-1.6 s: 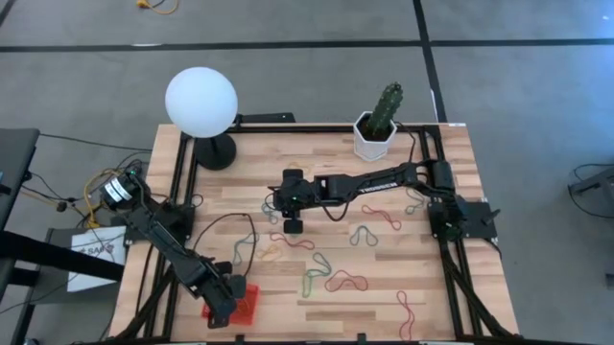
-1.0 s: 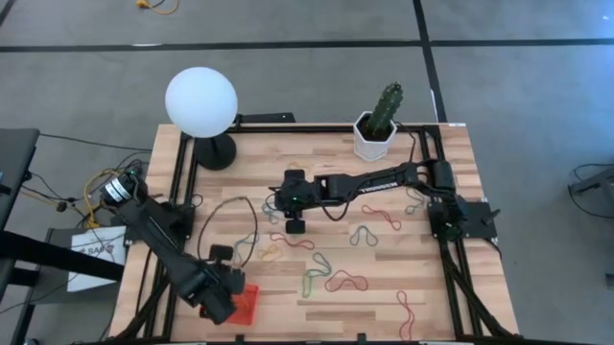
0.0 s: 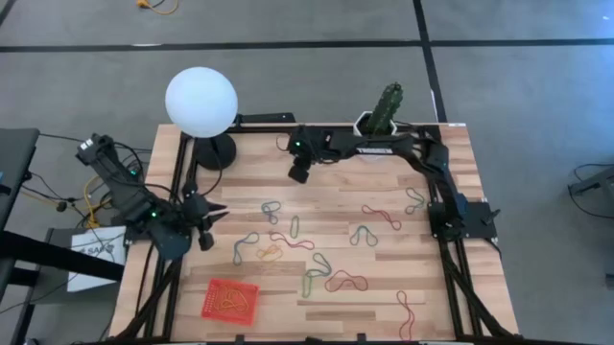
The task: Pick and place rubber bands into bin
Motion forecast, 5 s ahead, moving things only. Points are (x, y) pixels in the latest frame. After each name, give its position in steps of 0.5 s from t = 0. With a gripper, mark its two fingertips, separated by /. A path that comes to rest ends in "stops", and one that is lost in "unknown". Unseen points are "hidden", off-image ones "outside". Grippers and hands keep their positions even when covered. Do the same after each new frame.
robot's left gripper: (227, 207)/(229, 212) (229, 200)/(231, 204) (229, 202)/(231, 206) (229, 201)/(231, 206) (239, 206)/(241, 209) (273, 197)/(276, 200) (297, 183)/(300, 185) (295, 174)/(298, 176) (291, 175)/(294, 177) (292, 177)/(295, 178) (296, 179)/(299, 181)
robot's right gripper: (295, 160)/(298, 154) (300, 170)/(302, 165) (300, 170)/(303, 165) (292, 154)/(294, 148) (293, 178)/(294, 172) (311, 156)/(311, 149) (328, 162)/(327, 154) stops

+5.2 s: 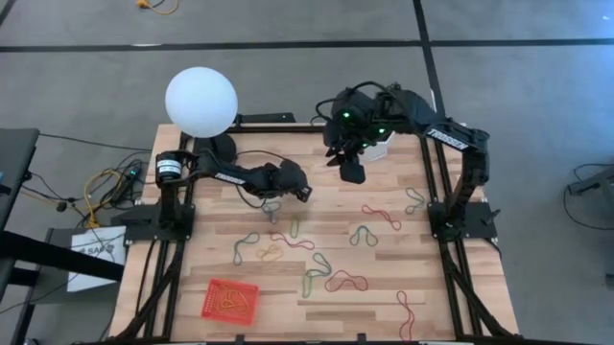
yellow rubber band: (299, 169) (299, 169) hidden hidden (253, 230) (246, 255) (238, 281) (233, 300) stops
robot's left gripper: (295, 178)/(298, 180) (291, 177)/(294, 179) (292, 179)/(292, 179) (293, 179)/(293, 179) (251, 225)/(251, 225) (223, 272)/(223, 272) (220, 304)/(220, 304) (216, 306)/(216, 306) (224, 302)/(224, 302) (230, 304)/(230, 304) (232, 298)/(232, 298)
robot's right gripper: (328, 165)/(327, 158) (325, 160)/(324, 153) (325, 161)/(324, 154) (325, 162)/(324, 155) (323, 163)/(322, 156) (312, 178)/(311, 171) (307, 182)/(306, 176) (306, 179)/(305, 173) stops

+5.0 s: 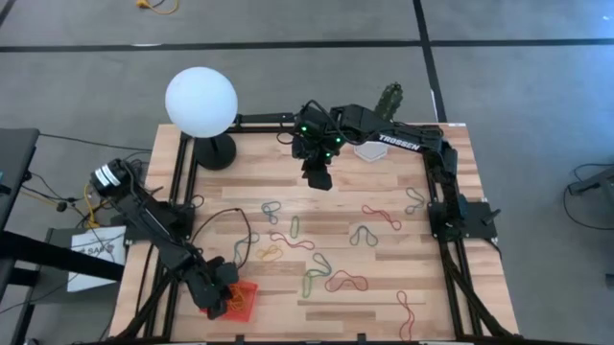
robot's left gripper: (232, 298)/(232, 298) (232, 303)/(232, 306) (243, 285)/(243, 288) (244, 251)/(244, 254) (238, 249)/(239, 252) (232, 256)/(233, 259) (236, 254)/(237, 256) (246, 244)/(247, 247) (263, 250)/(264, 252) (274, 252)/(275, 254) (273, 250)/(274, 252)
robot's right gripper: (304, 178)/(303, 171) (303, 178)/(303, 171) (301, 192)/(301, 186) (299, 230)/(297, 224) (310, 247)/(307, 241) (337, 222)/(332, 214) (366, 220)/(366, 214) (382, 203)/(386, 199) (367, 210)/(371, 205) (366, 219)/(369, 214) (361, 229)/(364, 223)

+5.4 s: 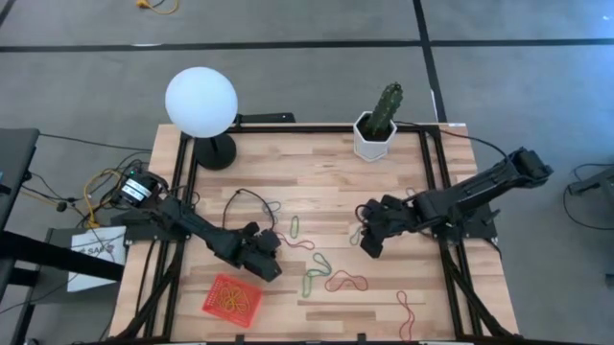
yellow rubber band: (270, 253) (270, 253) (270, 253) (270, 253) (270, 253) (270, 253) hidden hidden (259, 261) (224, 295) (232, 308)
robot's left gripper: (276, 249)/(277, 251) (273, 247)/(274, 248) (277, 260)/(277, 260) (259, 257)/(259, 257) (264, 244)/(266, 252) (269, 246)/(271, 255) (269, 241)/(271, 249) (271, 246)/(271, 248) (256, 261)/(256, 261) (217, 298)/(217, 298) (227, 315)/(227, 315)
robot's right gripper: (361, 233)/(364, 227) (382, 217)/(386, 212) (395, 203)/(400, 198) (390, 204)/(396, 200) (389, 205)/(394, 200) (388, 205)/(393, 201) (388, 205)/(393, 201) (388, 206)/(393, 201) (388, 206)/(393, 201) (377, 208)/(381, 203) (373, 209)/(378, 204)

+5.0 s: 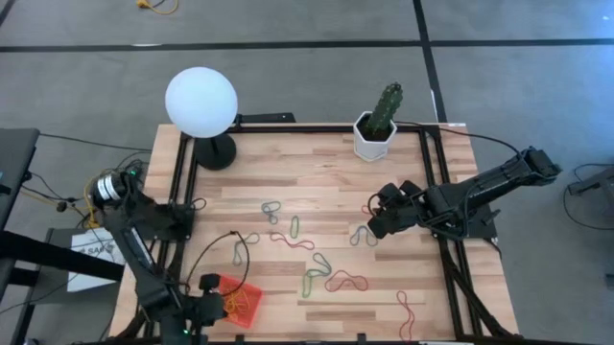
teal rubber band: hidden hidden hidden hidden (414, 200) (414, 200) (414, 200) (414, 200) (414, 200) (408, 203) (364, 221)
robot's left gripper: (227, 315)/(227, 315) (235, 297)/(235, 300) (245, 292)/(244, 294) (243, 268)/(243, 271) (249, 252)/(250, 254) (252, 248)/(252, 250) (251, 250)/(251, 252) (250, 250)/(250, 252) (241, 256)/(241, 258) (239, 252)/(239, 255) (240, 251)/(240, 254)
robot's right gripper: (373, 209)/(378, 204) (372, 209)/(376, 204) (368, 210)/(372, 205) (362, 208)/(366, 203) (397, 201)/(402, 197) (411, 198)/(417, 194) (412, 199)/(418, 195) (414, 201)/(419, 198) (420, 199)/(420, 199) (409, 202)/(409, 202) (346, 215)/(346, 215)

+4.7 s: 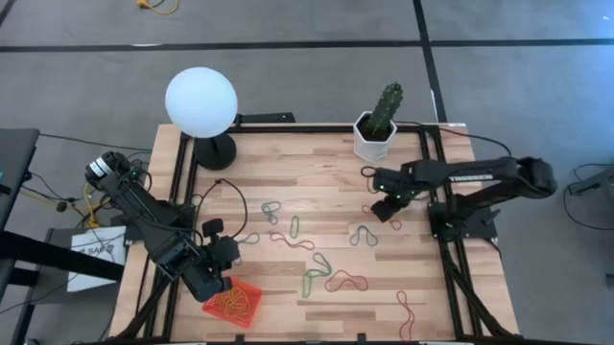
teal rubber band: (403, 205) (338, 232) (283, 257) (263, 280) (243, 302) stops
robot's left gripper: (239, 252)/(240, 254) (241, 250)/(241, 252) (240, 241)/(240, 243) (225, 222)/(226, 224) (225, 222)/(227, 224) (225, 224)/(226, 226) (224, 231)/(225, 233) (232, 226)/(233, 228) (240, 236)/(240, 238) (243, 235)/(243, 237) (240, 240)/(241, 242)
robot's right gripper: (390, 208)/(390, 208) (324, 224)/(324, 224) (269, 258)/(269, 258) (239, 287)/(239, 287) (239, 304)/(239, 304) (248, 298)/(248, 295) (262, 292)/(260, 287) (324, 215)/(323, 210) (344, 220)/(344, 216) (342, 233)/(341, 228) (342, 231)/(341, 227)

